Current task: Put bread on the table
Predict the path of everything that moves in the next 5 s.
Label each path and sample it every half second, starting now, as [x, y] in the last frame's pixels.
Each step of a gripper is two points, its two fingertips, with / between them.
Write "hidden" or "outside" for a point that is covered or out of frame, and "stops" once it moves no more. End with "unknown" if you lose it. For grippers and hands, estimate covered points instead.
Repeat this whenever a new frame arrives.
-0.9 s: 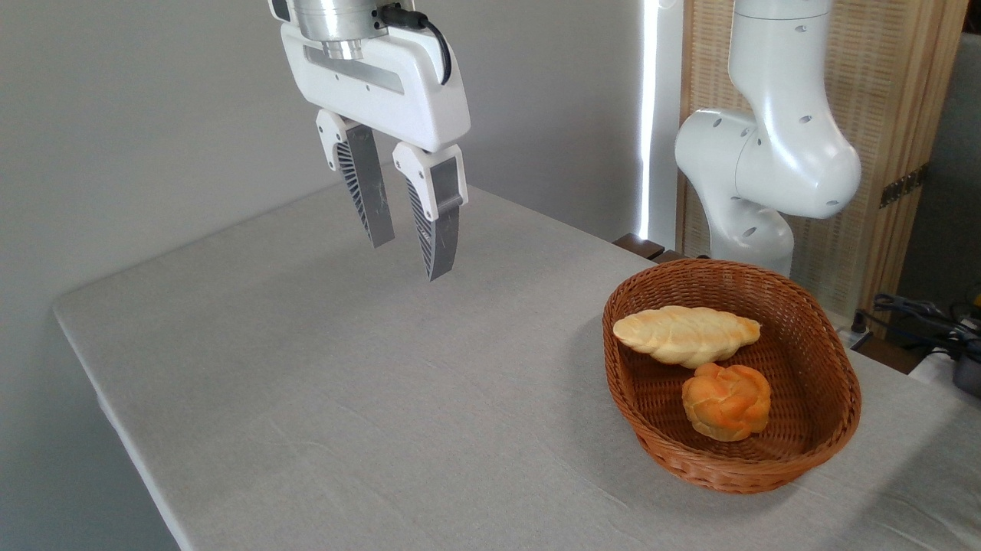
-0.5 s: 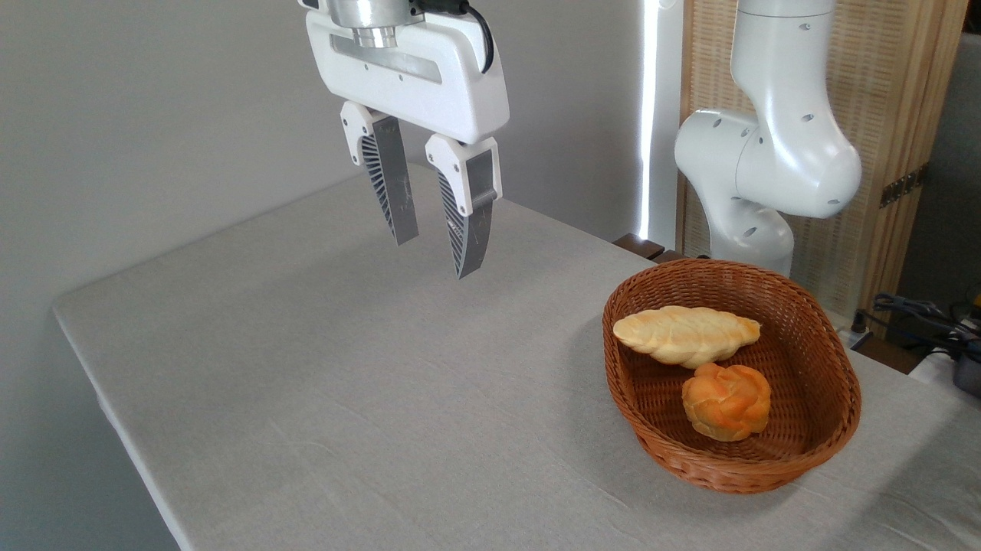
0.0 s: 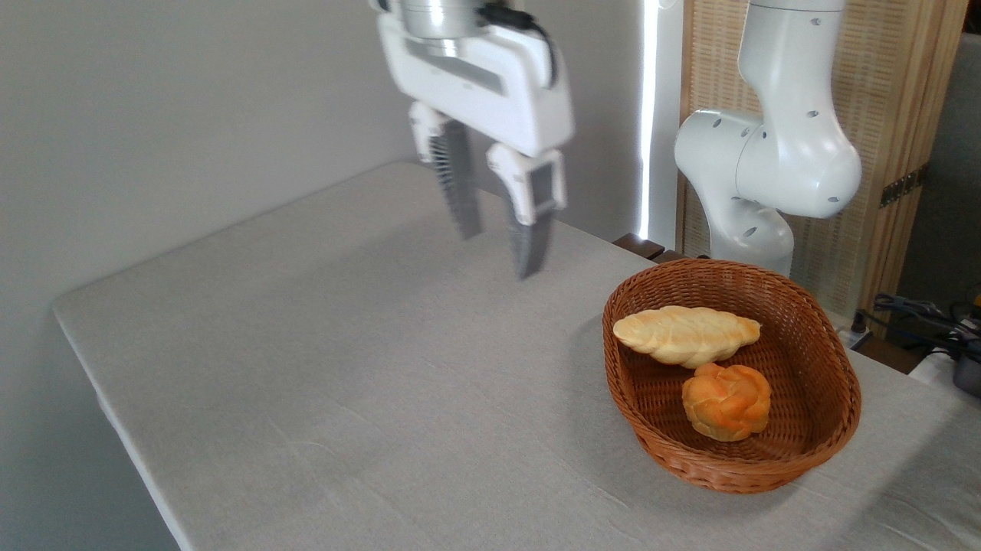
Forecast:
round orange bread bun: [727, 401] [727, 401] [727, 401] [727, 401] [723, 401] [721, 398] [640, 370] [539, 334] [451, 312] [416, 342] [380, 371]
white robot gripper with gray fingers: [469, 236]/[526, 277] [645, 314]/[691, 366] [734, 357]/[780, 422] [713, 358]/[754, 422] [705, 372]/[742, 430] [712, 387]/[734, 421] [632, 361]/[650, 388] [531, 324]/[547, 348] [442, 297]/[457, 321] [396, 314]/[420, 344] [351, 331]/[384, 367]

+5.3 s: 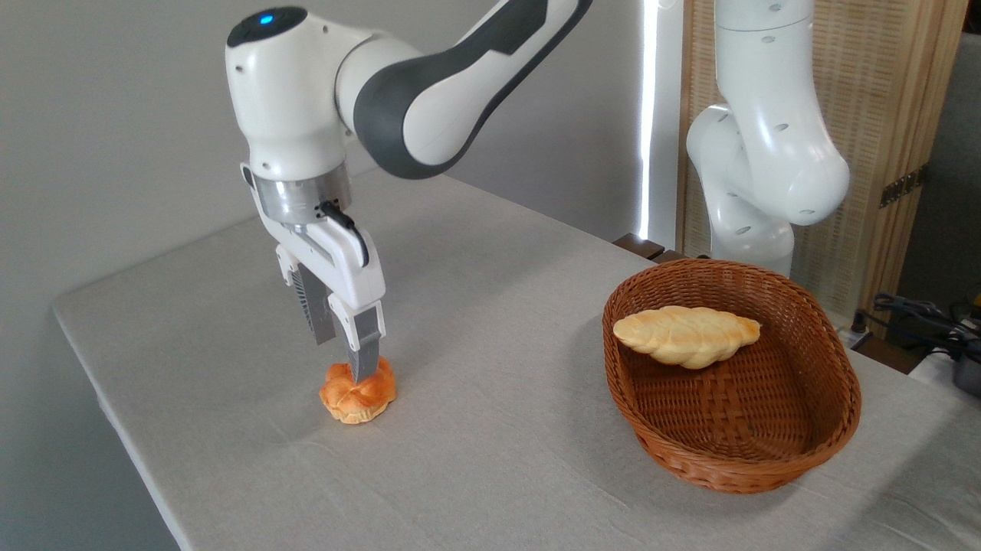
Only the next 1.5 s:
white robot gripper with gray fingers: [323, 341]/[362, 381] [341, 291]/[389, 330] [356, 253]/[410, 290] [357, 260]/[408, 295]

